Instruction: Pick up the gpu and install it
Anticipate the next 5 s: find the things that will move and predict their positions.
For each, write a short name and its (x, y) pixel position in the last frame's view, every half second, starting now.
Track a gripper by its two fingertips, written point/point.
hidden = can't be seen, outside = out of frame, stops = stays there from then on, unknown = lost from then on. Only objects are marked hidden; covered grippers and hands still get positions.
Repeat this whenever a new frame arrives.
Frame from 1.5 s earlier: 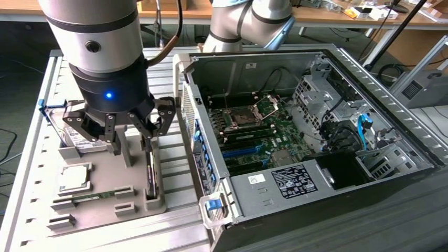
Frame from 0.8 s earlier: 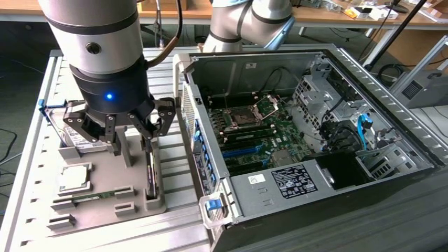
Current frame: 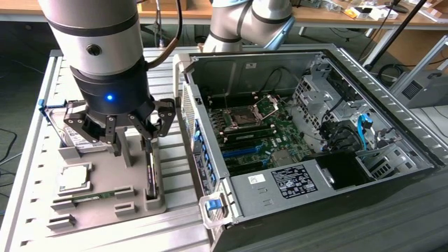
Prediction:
gripper: (149, 148)/(121, 151) (149, 148)/(121, 151) (149, 149)/(121, 152) (151, 149)/(123, 152) (152, 149)/(124, 152) (153, 149)/(126, 152) (155, 149)/(127, 152) (156, 149)/(128, 152) (157, 149)/(130, 152) stops

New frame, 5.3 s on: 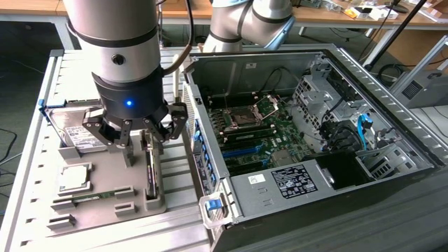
gripper: (160, 150)/(133, 153) (161, 150)/(134, 153) (162, 150)/(135, 153) (162, 150)/(135, 153) (164, 150)/(137, 153) (165, 150)/(138, 153) (166, 150)/(139, 153) stops

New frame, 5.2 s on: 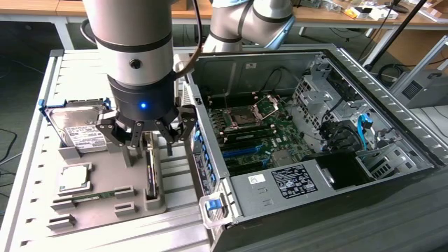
gripper: (169, 151)/(142, 154) (169, 151)/(143, 154) (170, 151)/(144, 154) (171, 151)/(145, 154) (173, 152)/(147, 155) (174, 152)/(148, 155) (175, 153)/(149, 156) (176, 153)/(150, 156) (178, 153)/(152, 156) stops

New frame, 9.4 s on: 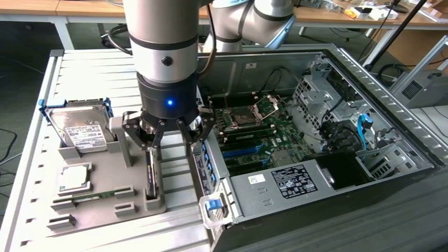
gripper: (187, 153)/(161, 156) (182, 152)/(157, 155) (179, 152)/(154, 155) (175, 151)/(150, 154) (174, 150)/(149, 153) (170, 150)/(146, 153) (168, 150)/(144, 153) (165, 151)/(141, 154) stops

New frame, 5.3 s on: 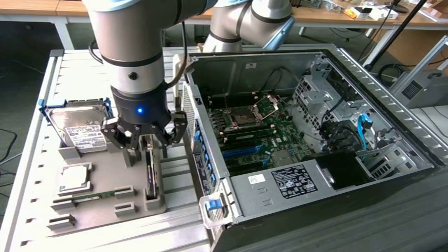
gripper: (164, 154)/(141, 157) (164, 155)/(141, 158) (164, 158)/(142, 160) (165, 159)/(142, 162) (165, 159)/(141, 162) (169, 157)/(137, 161) (171, 156)/(134, 161) (167, 158)/(139, 161) (161, 160)/(145, 162) stops

